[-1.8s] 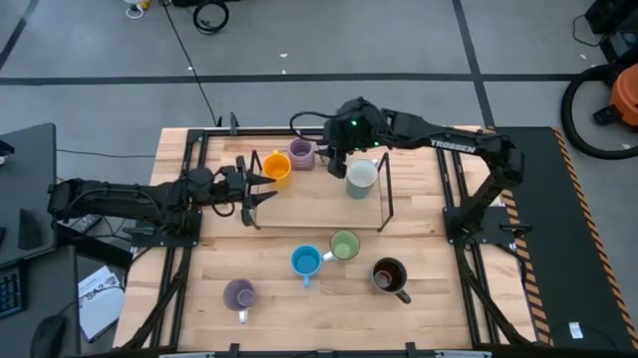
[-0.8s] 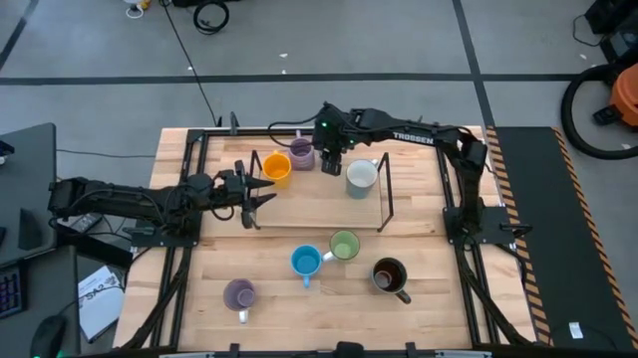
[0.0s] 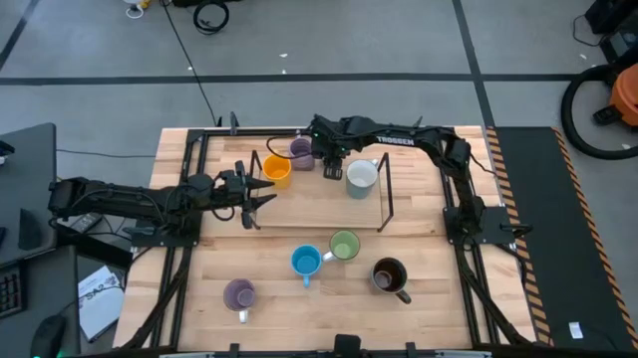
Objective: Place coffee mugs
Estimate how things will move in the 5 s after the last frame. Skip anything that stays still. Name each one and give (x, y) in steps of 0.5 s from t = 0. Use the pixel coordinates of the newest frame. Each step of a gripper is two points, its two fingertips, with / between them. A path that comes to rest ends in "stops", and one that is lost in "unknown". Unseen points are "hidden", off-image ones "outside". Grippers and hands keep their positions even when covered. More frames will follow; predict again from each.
white patterned mug: hidden hidden hidden hidden (325, 152) (325, 165) (328, 170) (331, 175) stops
robot's right gripper: (329, 161)/(330, 153) (329, 159)/(330, 157) (331, 158)/(332, 155) (329, 151)/(329, 149) (326, 163)/(326, 160) (323, 177)/(323, 175) (327, 184)/(326, 182) (329, 189)/(328, 187) stops

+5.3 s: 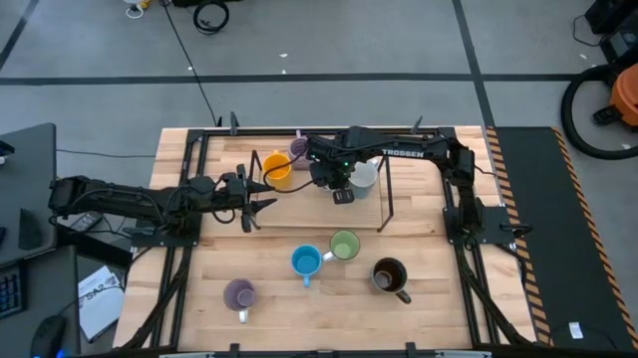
robot's right gripper: (332, 188)/(331, 183) (334, 187)/(333, 183) (324, 172)/(324, 167) (303, 168)/(303, 165) (304, 173)/(304, 170) (310, 175)/(310, 173) (312, 176)/(312, 174) (317, 160)/(317, 158) (311, 155)/(312, 152) (305, 156)/(306, 153) (302, 165)/(302, 158)

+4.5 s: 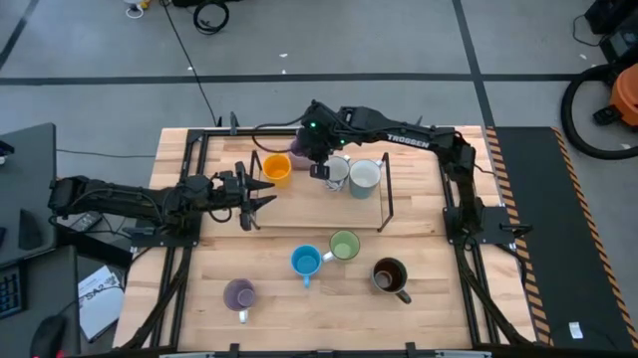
robot's left gripper: (276, 185)/(277, 195) (276, 185)/(277, 195) (275, 184)/(277, 194) (276, 185)/(277, 195) (276, 185)/(277, 195) (276, 185)/(277, 194) (276, 185)/(277, 194) (274, 180)/(276, 190) (273, 184)/(275, 193) (268, 210)/(267, 220) (260, 227)/(260, 237)
robot's right gripper: (305, 156)/(306, 153) (302, 165)/(302, 158) (300, 161)/(301, 154) (304, 155)/(305, 147) (303, 149)/(303, 141) (307, 152)/(307, 145) (307, 157)/(307, 150) (303, 160)/(303, 153) (309, 162)/(309, 154) (315, 174)/(315, 169) (331, 190)/(331, 186)

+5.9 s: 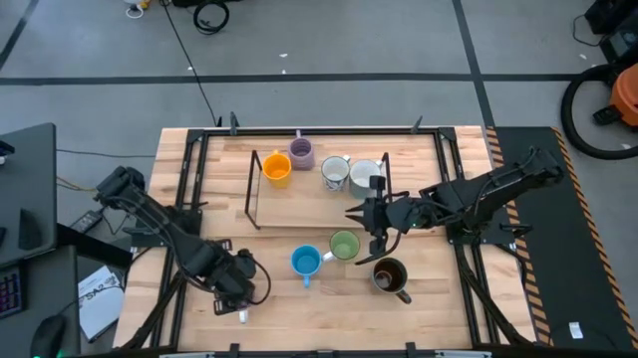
robot's left gripper: (232, 276)/(233, 287) (237, 276)/(238, 287) (237, 272)/(239, 283) (221, 273)/(223, 284) (213, 281)/(215, 292) (213, 290)/(215, 300) (213, 294)/(216, 304) (213, 294)/(216, 304) (220, 290)/(222, 301) stops
robot's right gripper: (346, 215)/(346, 211) (347, 217)/(347, 213) (342, 212)/(342, 208) (335, 201)/(336, 197) (334, 207)/(334, 202) (335, 218)/(335, 214) (335, 218)/(335, 214) (335, 217)/(335, 213) (335, 220)/(335, 216) stops

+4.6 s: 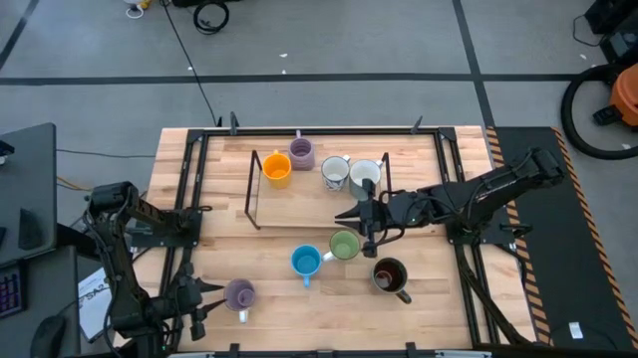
purple mug with white handle: (239, 297) (239, 297) (239, 297) (239, 297) (239, 297) (239, 297) (239, 297) (239, 297) (238, 297) (238, 295) (248, 280)
robot's left gripper: (223, 290)/(225, 301) (223, 288)/(226, 299) (219, 281)/(223, 291) (217, 276)/(222, 285) (230, 274)/(234, 283) (241, 271)/(245, 280) (238, 274)/(240, 284) (238, 275)/(239, 284) (239, 279)/(239, 280) (239, 277)/(239, 277) (247, 265)/(247, 265)
robot's right gripper: (335, 222)/(335, 218) (336, 225)/(336, 221) (335, 225)/(335, 220) (337, 228)/(337, 224) (338, 229)/(337, 224) (341, 243)/(340, 239) (343, 248)/(342, 244) stops

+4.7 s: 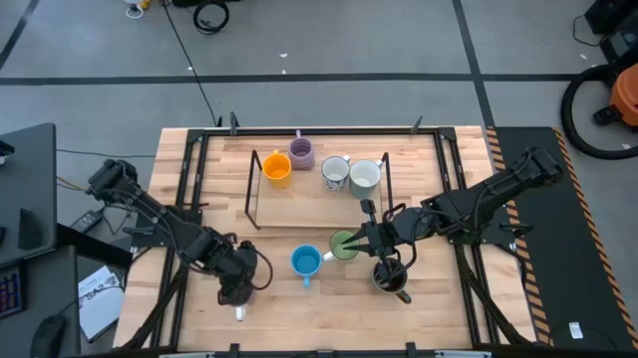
purple mug with white handle: (238, 293) (255, 271) (262, 247) (269, 224) (274, 204) (278, 199) (274, 201) stops
robot's left gripper: (239, 276)/(239, 276) (253, 252)/(253, 252) (266, 224)/(266, 224) (275, 203)/(275, 203) (275, 189)/(275, 189) (281, 186)/(281, 186) (275, 189)/(275, 189) (273, 189)/(273, 190) stops

